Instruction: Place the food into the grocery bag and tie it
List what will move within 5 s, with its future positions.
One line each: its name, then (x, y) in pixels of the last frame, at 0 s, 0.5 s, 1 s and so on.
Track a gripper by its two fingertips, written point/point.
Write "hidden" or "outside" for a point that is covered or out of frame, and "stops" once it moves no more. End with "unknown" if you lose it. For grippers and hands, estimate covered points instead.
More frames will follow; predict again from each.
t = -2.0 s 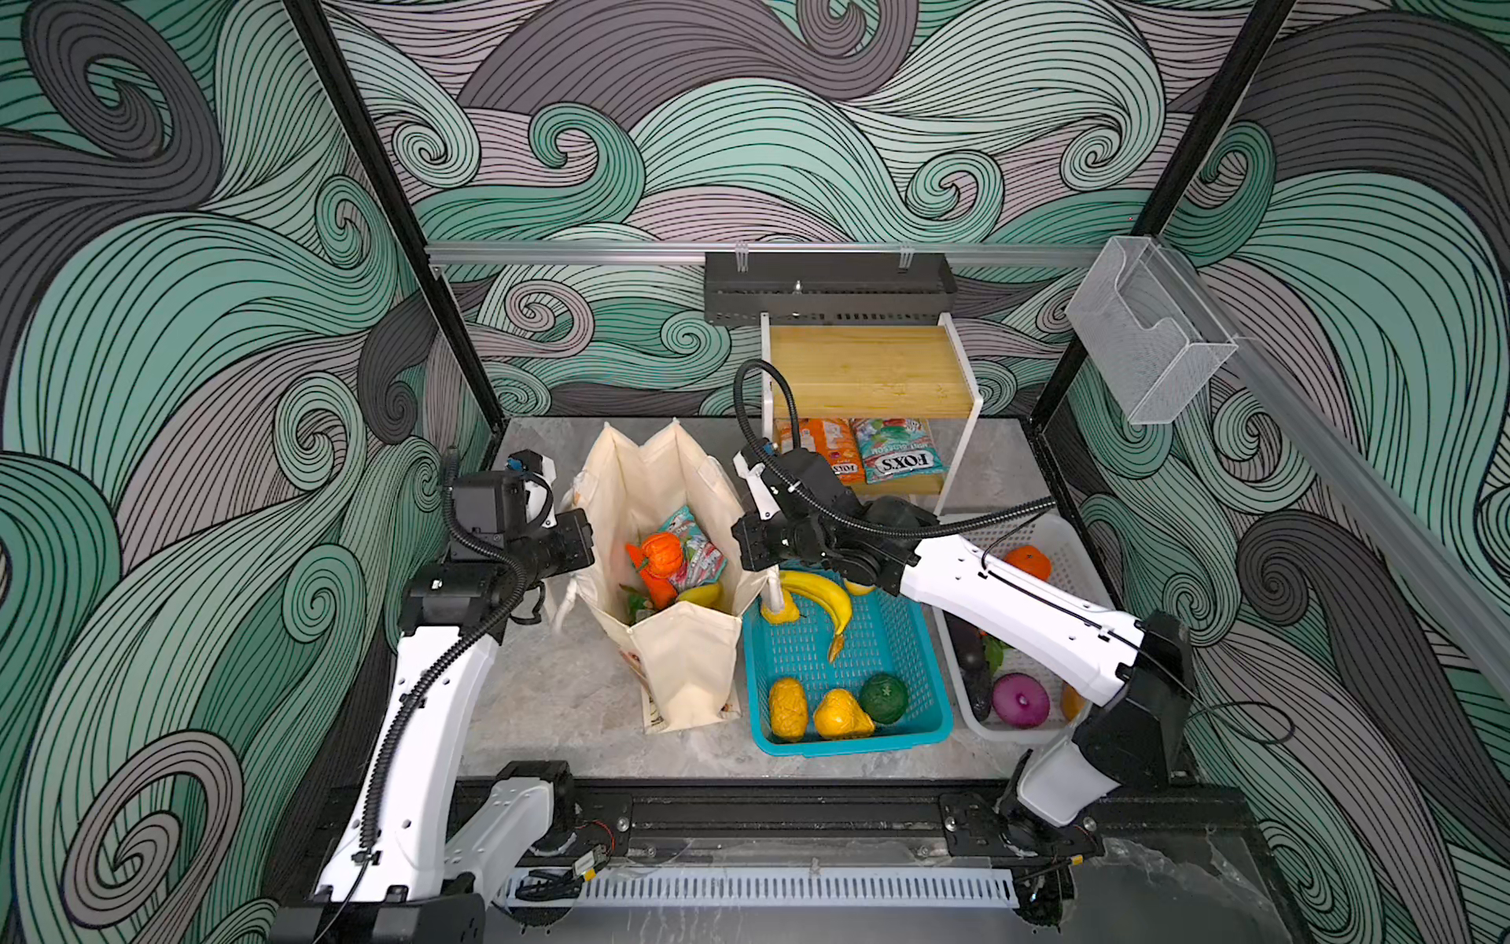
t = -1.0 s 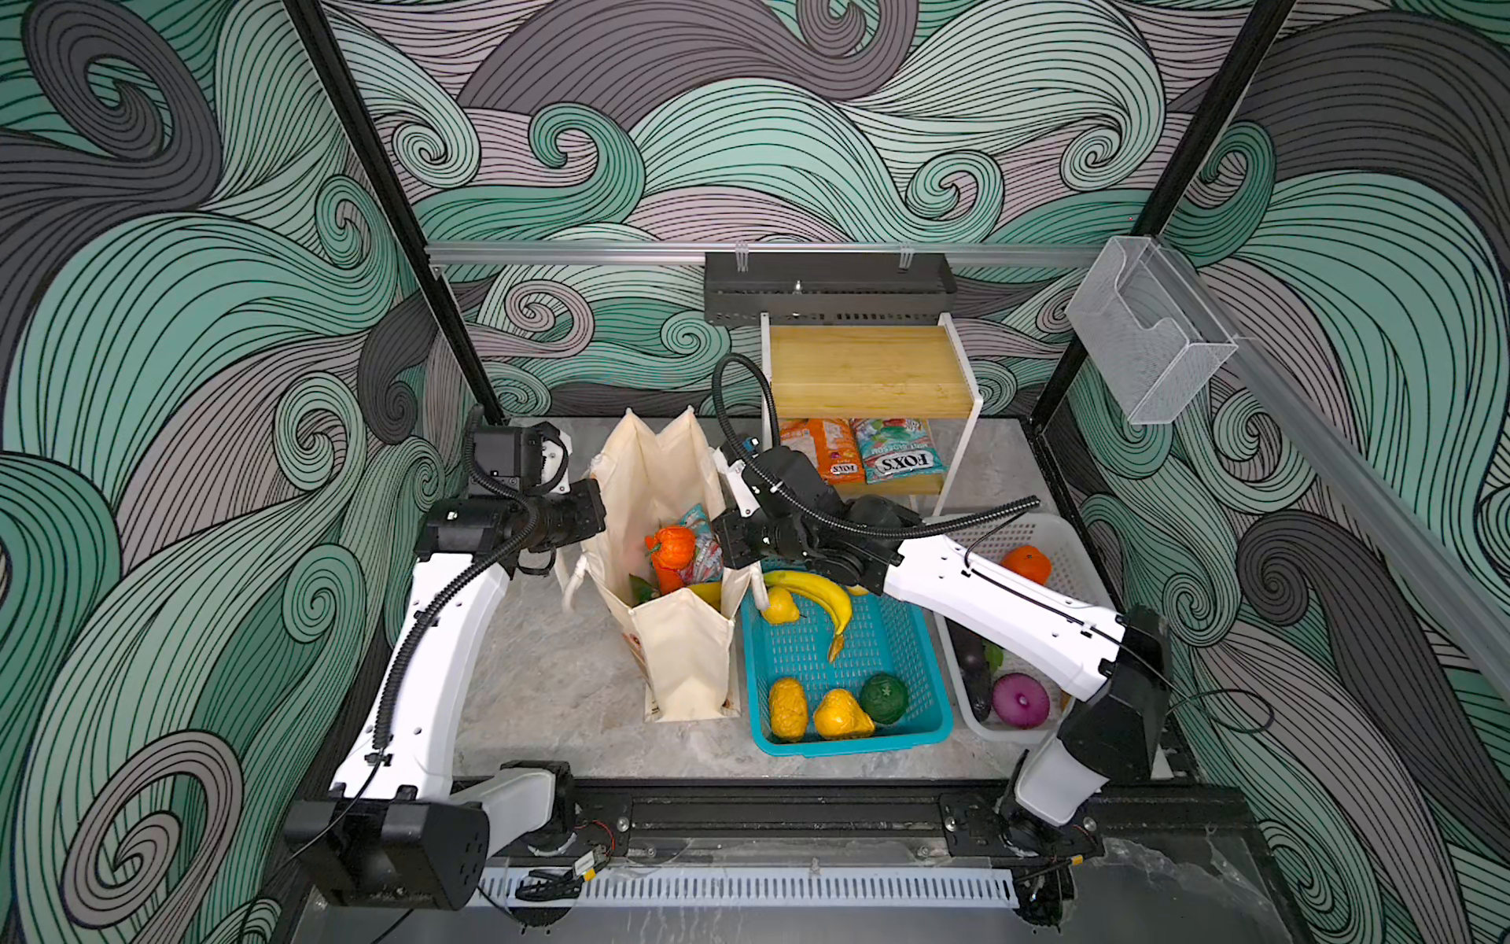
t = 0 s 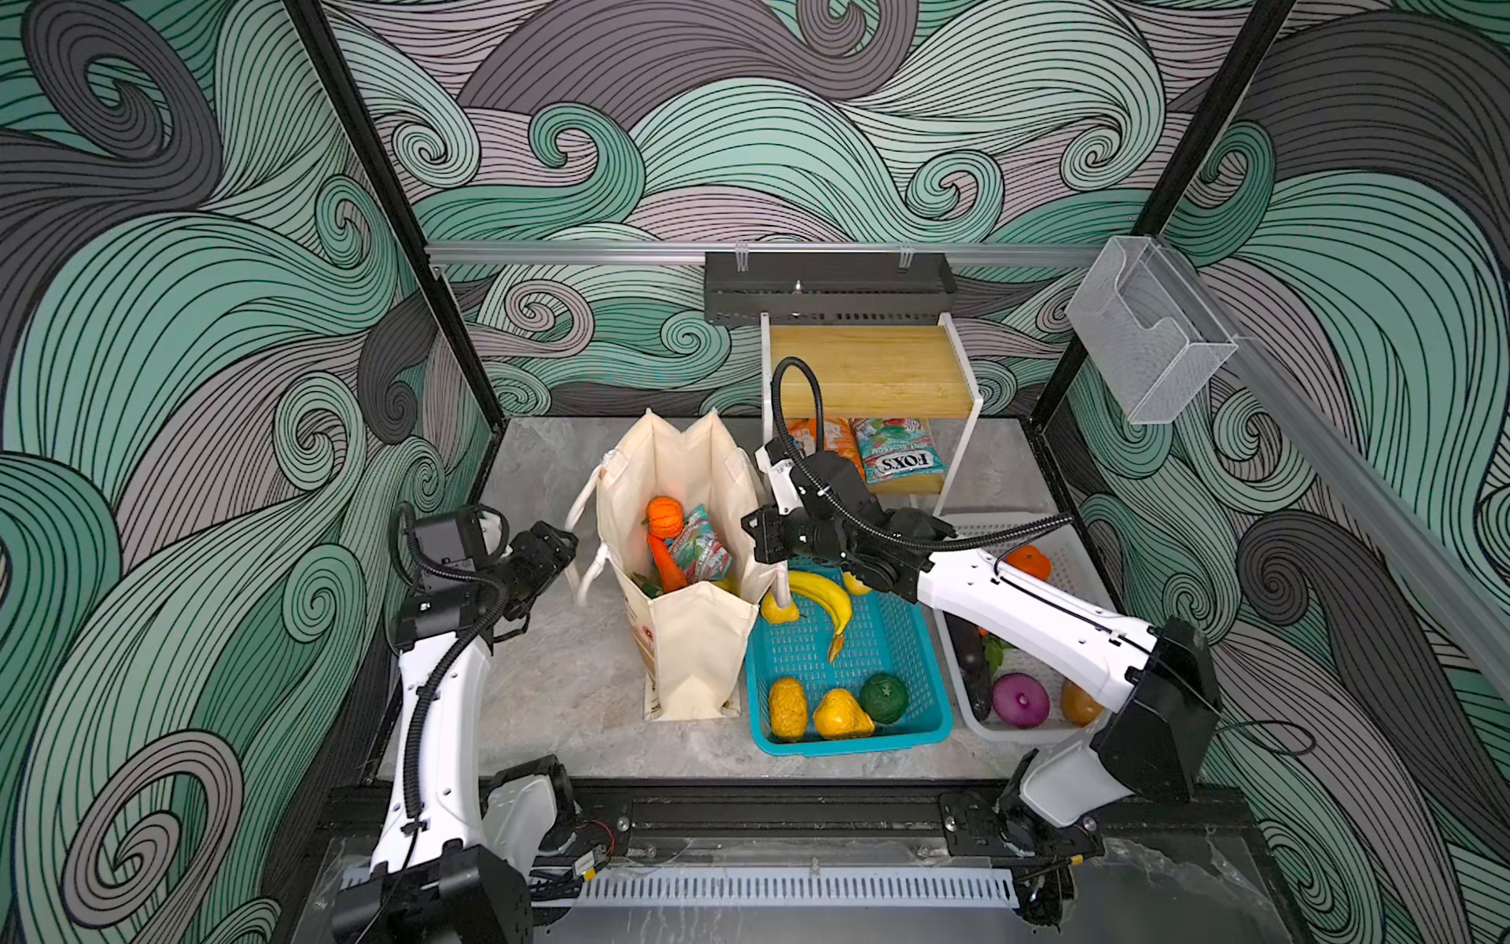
robot's left gripper: (544, 574)/(574, 538) (582, 543)/(583, 541) (549, 467)/(550, 466) (581, 431)/(582, 430) (564, 432)/(565, 430) (574, 454)/(575, 452) (573, 453)/(574, 451) (571, 452)/(572, 451) (592, 407)/(593, 406) (643, 413)/(645, 412) (660, 457)/(662, 457)
robot's right gripper: (744, 523)/(745, 523) (742, 523)/(743, 523) (732, 520)/(732, 519) (705, 526)/(719, 522) (776, 520)/(822, 516) (753, 569)/(786, 575) (741, 578)/(749, 581) (778, 546)/(780, 545) (766, 496)/(768, 495) (686, 528)/(687, 527) (659, 497)/(660, 496)

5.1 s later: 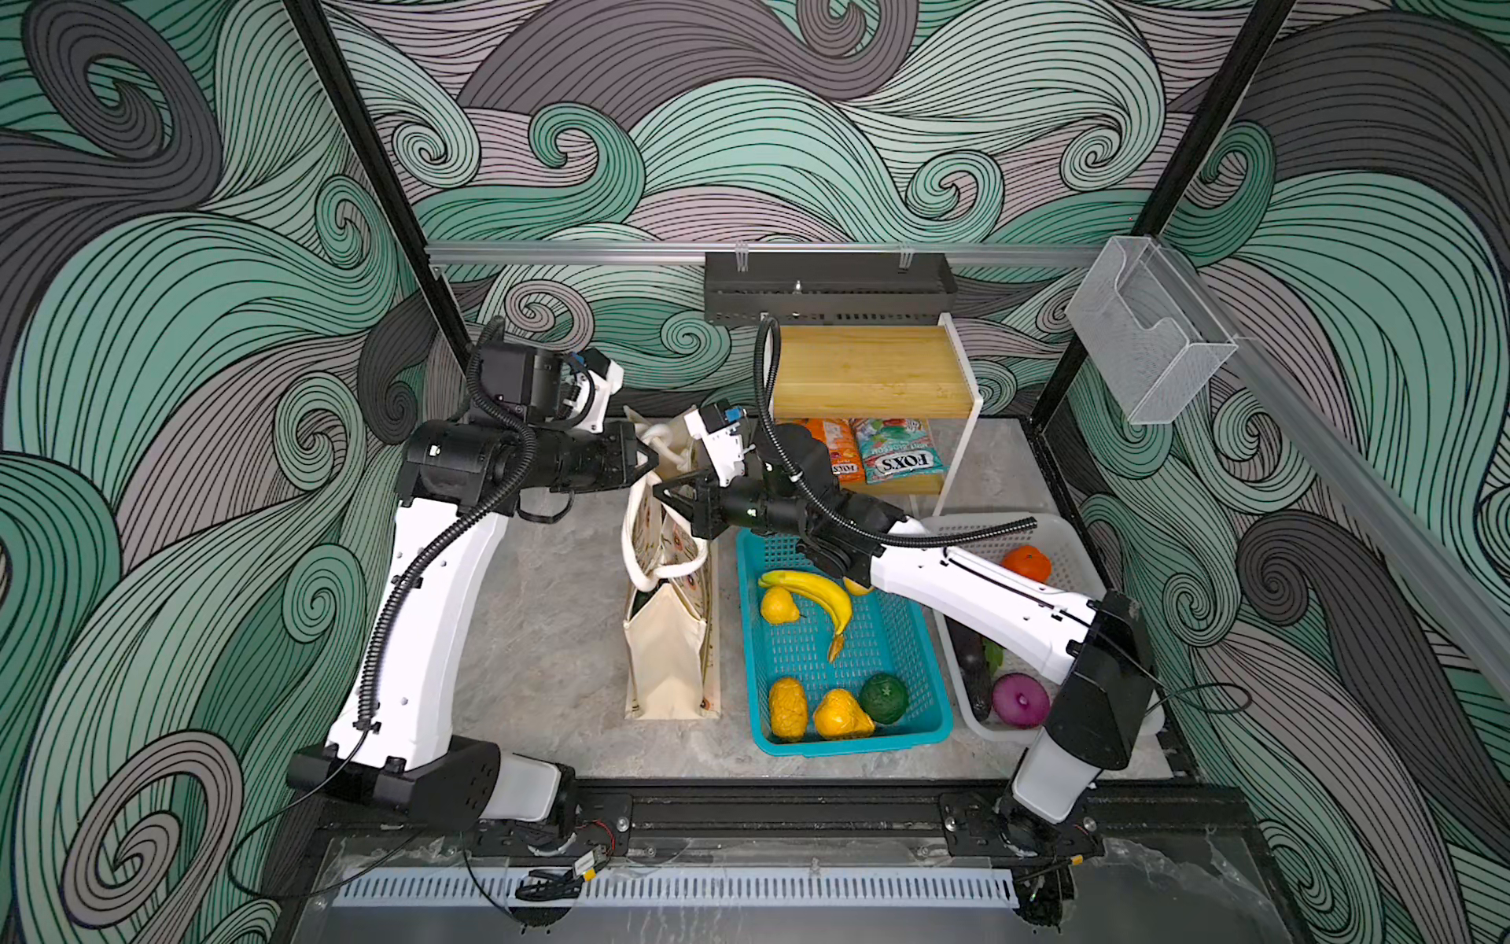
robot's left gripper: (652, 461)/(658, 460) (638, 466)/(668, 463) (583, 454)/(638, 446) (645, 442)/(671, 426) (661, 436)/(663, 435) (652, 427)/(653, 426) (649, 430)/(651, 428) (645, 432)/(646, 430) (641, 436)/(643, 434) (626, 439)/(627, 438) (583, 444)/(585, 442)
robot's right gripper: (657, 489)/(658, 488) (643, 485)/(644, 485) (650, 493)/(651, 492) (661, 495)/(662, 494) (661, 507)/(664, 504) (702, 508)/(723, 487) (673, 550)/(689, 523) (634, 561)/(643, 519) (614, 516)/(620, 503) (593, 508)/(607, 490) (608, 518)/(609, 517)

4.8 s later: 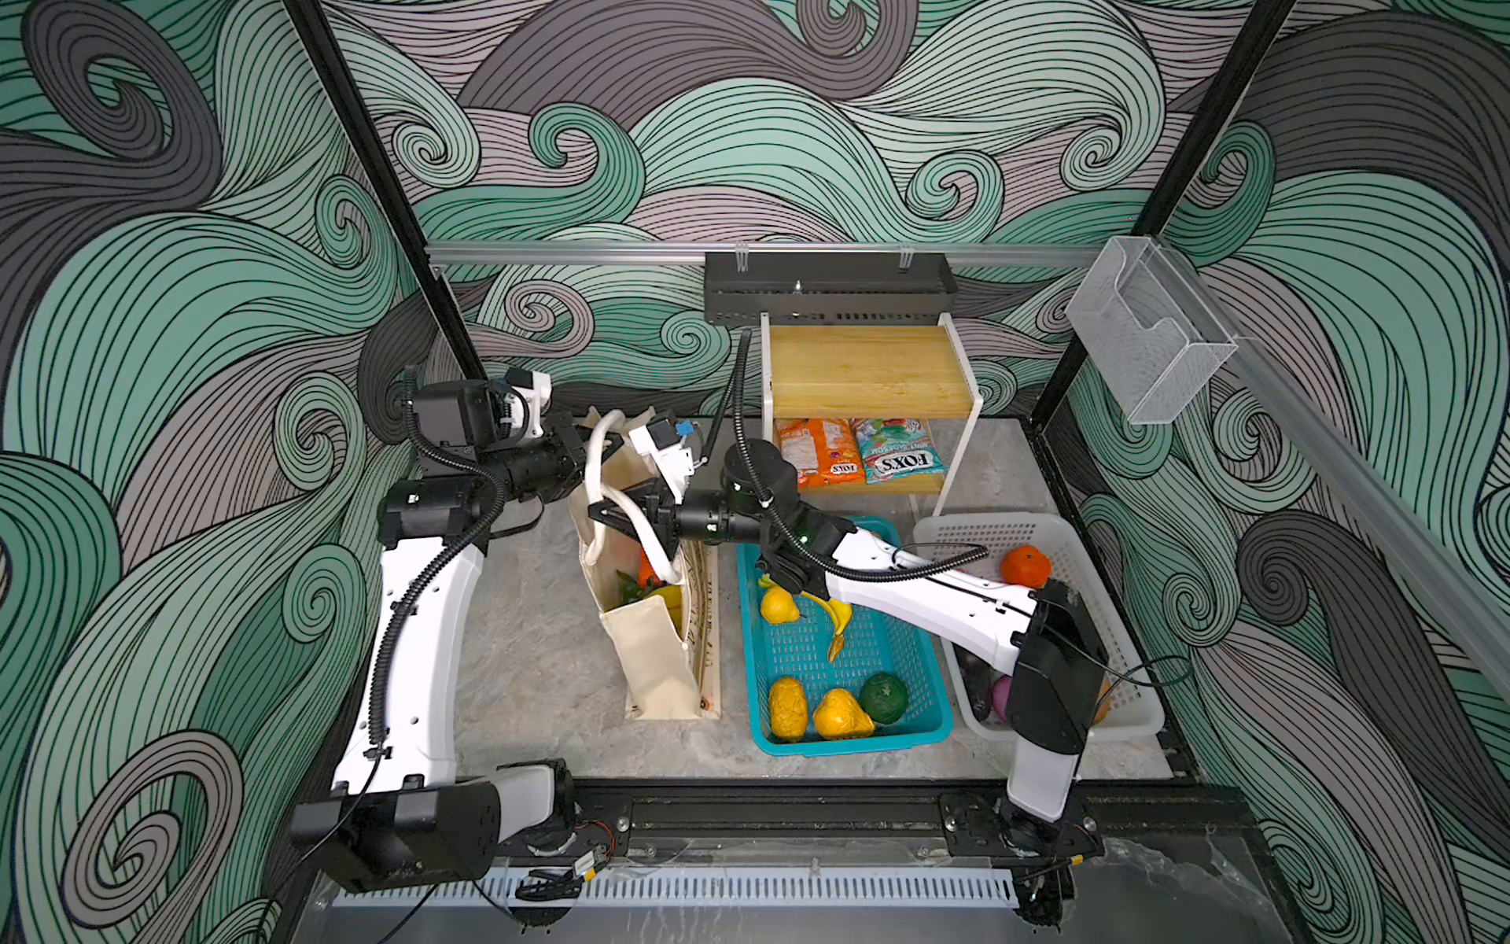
cream floral grocery bag: (651, 564) (636, 560) (628, 564) (635, 566) (609, 559) (597, 540) stops
robot's left gripper: (616, 442)/(618, 440) (540, 455)/(542, 453) (513, 463)/(514, 461) (515, 476)/(516, 474) (486, 474)/(486, 472) (475, 476)/(475, 473) (481, 478)/(482, 476) (513, 480)/(519, 460) (452, 510)/(483, 458) (518, 561)/(577, 540) (556, 598)/(610, 580)
robot's right gripper: (593, 507)/(593, 506) (657, 510)/(658, 509) (713, 484)/(715, 484) (744, 484)/(746, 483) (716, 470)/(717, 469) (694, 441)/(696, 440) (694, 432)/(696, 431) (702, 442)/(733, 424) (755, 473)/(810, 438) (924, 522)/(987, 518) (959, 551)/(1018, 567)

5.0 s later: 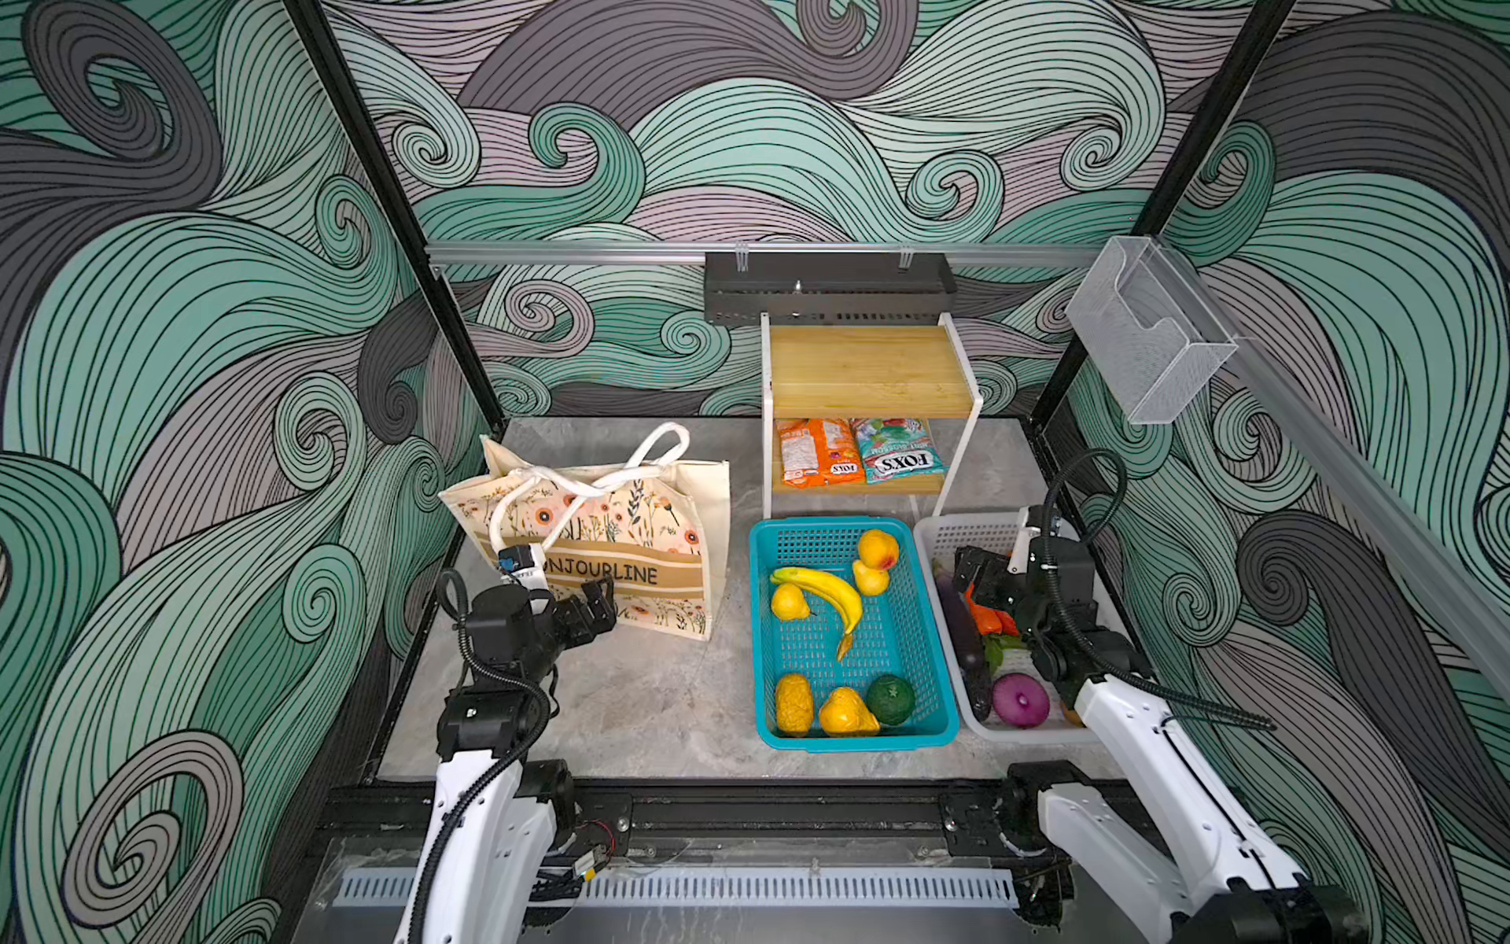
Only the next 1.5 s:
robot's left gripper: (556, 598)/(610, 580) (527, 580)/(585, 557) (533, 572)/(589, 556) (538, 556)/(592, 544)

